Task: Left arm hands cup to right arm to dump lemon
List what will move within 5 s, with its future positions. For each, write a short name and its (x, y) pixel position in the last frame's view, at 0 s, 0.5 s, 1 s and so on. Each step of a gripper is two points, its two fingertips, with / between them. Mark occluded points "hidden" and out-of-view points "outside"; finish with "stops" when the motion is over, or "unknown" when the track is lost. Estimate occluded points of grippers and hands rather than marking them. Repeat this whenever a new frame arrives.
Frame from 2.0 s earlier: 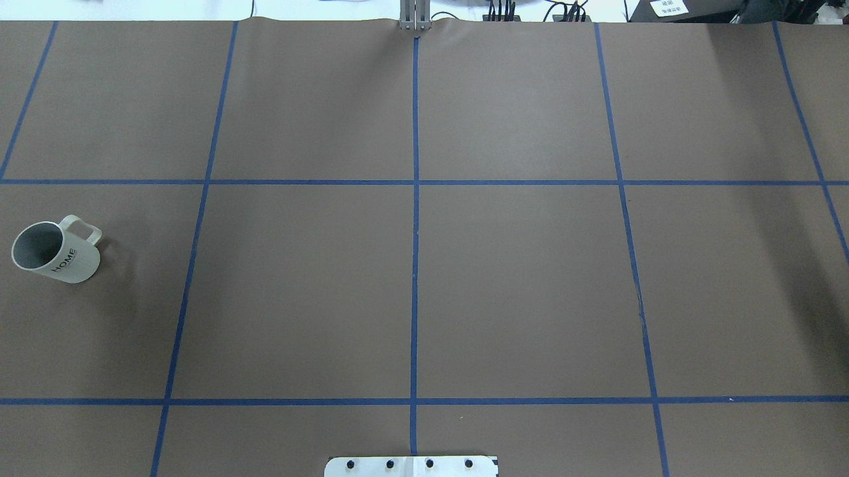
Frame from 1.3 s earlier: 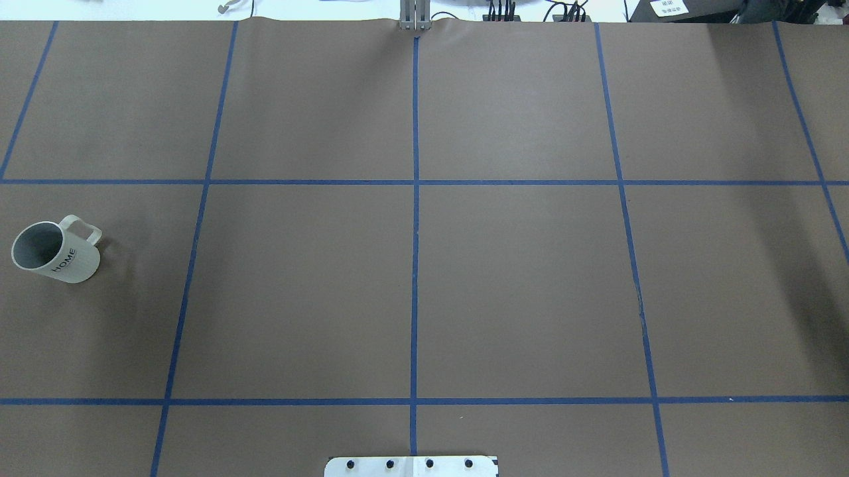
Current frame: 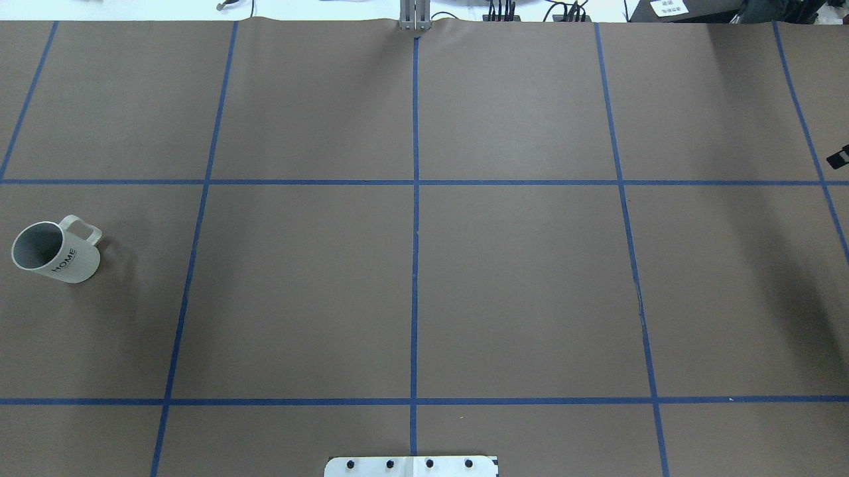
white HOME mug: (57, 250) (57, 250) (57, 250) (74, 245) (137, 198) (261, 153) (347, 128) (405, 108) (429, 96) (434, 105) (446, 130)
yellow-green lemon: hidden hidden hidden hidden hidden hidden hidden (422, 102) (427, 95) (436, 102) (452, 129)
robot's left gripper: outside outside/(4, 221) outside/(37, 246) (23, 249)/(39, 252) (100, 208)/(102, 208) (232, 160)/(234, 159) (352, 132)/(354, 131) (397, 111)/(399, 110) (404, 101)/(406, 100) (411, 110)/(413, 108) (424, 136)/(426, 135)
robot's right gripper: (834, 164)/outside (830, 165)/outside (829, 167)/outside (826, 173)/outside (794, 166)/(827, 147) (663, 174)/(701, 164) (569, 178)/(609, 168) (518, 194)/(561, 181) (489, 209)/(532, 195) (466, 212)/(512, 198) (437, 205)/(487, 191)

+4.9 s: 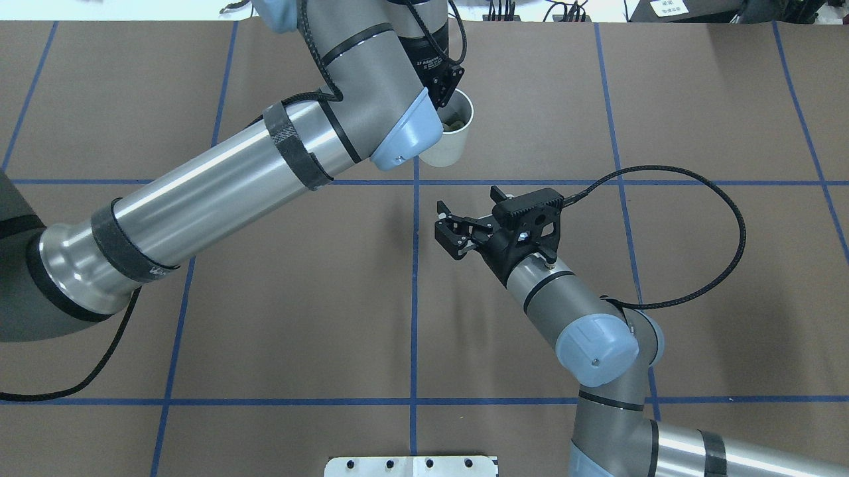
white HOME mug: (446, 129) (452, 141) (462, 151) (468, 158) (474, 164) (480, 170) (480, 169) (534, 154) (683, 140) (805, 138) hidden
yellow-green lemon: (451, 127) (459, 140) (466, 151) (471, 159) (477, 167) (482, 176) (482, 176) (504, 167) hidden hidden hidden
robot's left gripper: (423, 134)/(425, 133) (429, 146)/(431, 145) (437, 158)/(439, 157) (444, 169)/(446, 168) (449, 178)/(451, 177) (455, 182)/(459, 180) (438, 167)/(485, 141) (418, 115)/(476, 80) (398, 98)/(456, 61) (390, 96)/(446, 60) (390, 96)/(446, 60)
robot's right gripper: (440, 206)/(490, 192) (434, 199)/(485, 185) (441, 194)/(492, 181) (440, 192)/(492, 179) (442, 188)/(495, 176) (447, 187)/(493, 176) (450, 189)/(495, 178) (495, 172)/(540, 164) (646, 149)/(686, 151) (821, 146)/(846, 158) outside

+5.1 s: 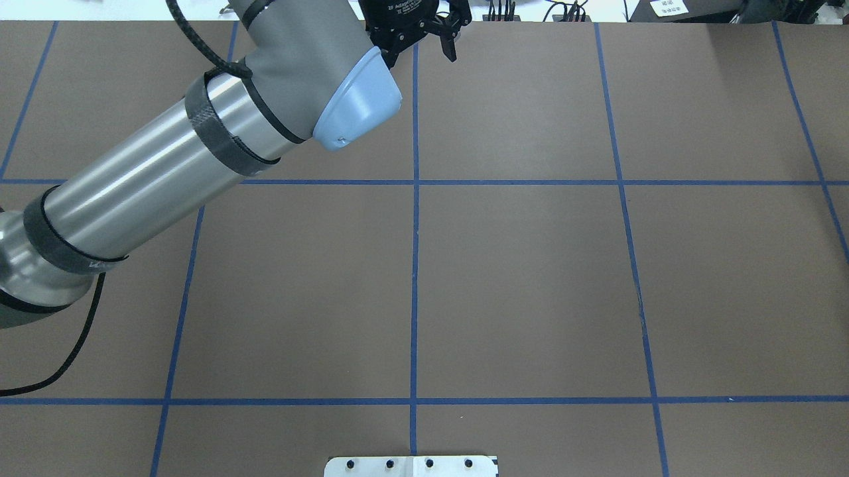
white HOME mug: hidden hidden hidden hidden hidden hidden hidden (784, 89) (661, 85) (539, 114) (478, 137)
robot's left gripper: (390, 96)/(447, 60) (394, 92)/(451, 56) (399, 92)/(456, 56) (401, 85)/(459, 48) (402, 82)/(461, 45) (402, 82)/(460, 46) (401, 85)/(459, 49) (393, 85)/(449, 51) (383, 85)/(438, 55) (385, 98)/(439, 73) (406, 131)/(460, 109)
robot's right gripper: outside outside outside outside outside outside outside (820, 67)/(793, 114) (637, 80)/(656, 104) (501, 128)/(542, 135) (444, 154)/(491, 153)

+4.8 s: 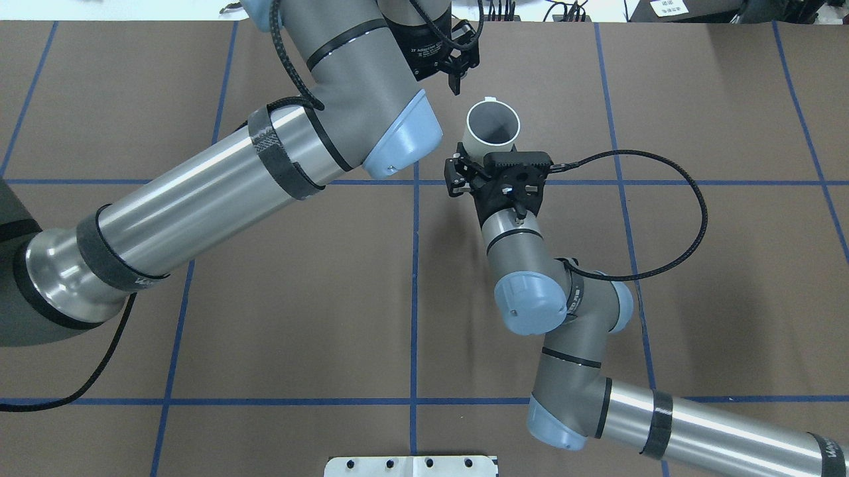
white HOME mug: (491, 131) (464, 144) (464, 150) (465, 148) (468, 142) (471, 118) (431, 93) (303, 141) (186, 193) (134, 211) (82, 230)
robot's left gripper: (397, 116)/(452, 93) (417, 150)/(465, 132) (427, 157)/(456, 145) (430, 157)/(453, 149) (441, 154)/(443, 153) (443, 122)/(445, 121) (413, 84)/(416, 83) (268, 150)/(271, 149) (125, 195)/(128, 195) (25, 221)/(27, 222) (16, 233)/(18, 234)
robot's right gripper: (461, 147)/(507, 147) (434, 161)/(482, 158) (434, 161)/(482, 158) (433, 159)/(481, 158) (435, 159)/(483, 158) (441, 171)/(494, 168) (446, 173)/(498, 169) (484, 143)/(535, 139) (568, 108)/(617, 102) (644, 93)/(694, 86) (661, 98)/(713, 90)

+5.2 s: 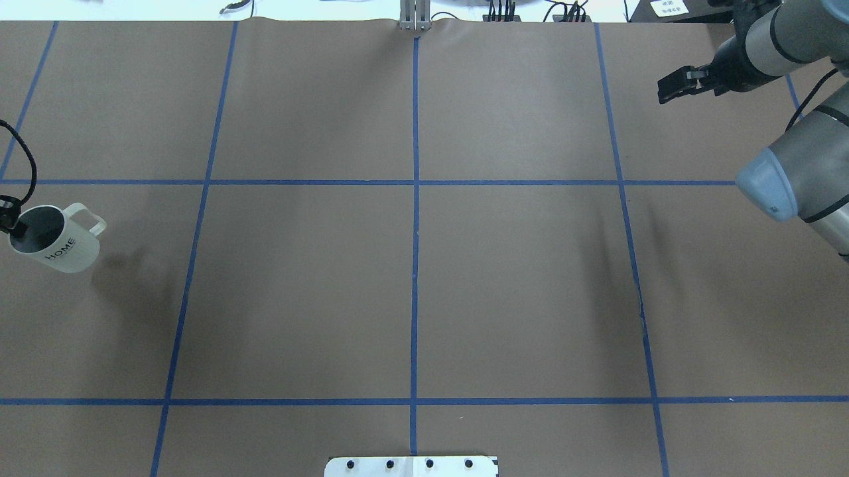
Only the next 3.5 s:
robot's left gripper: (20, 233)/(23, 233) (25, 221)/(40, 223) outside/(32, 173) outside outside outside/(1, 112) stops
robot's right gripper: (661, 99)/(713, 91) (671, 99)/(723, 92) (734, 80)/(787, 71) (799, 74)/outside (844, 89)/outside outside outside outside

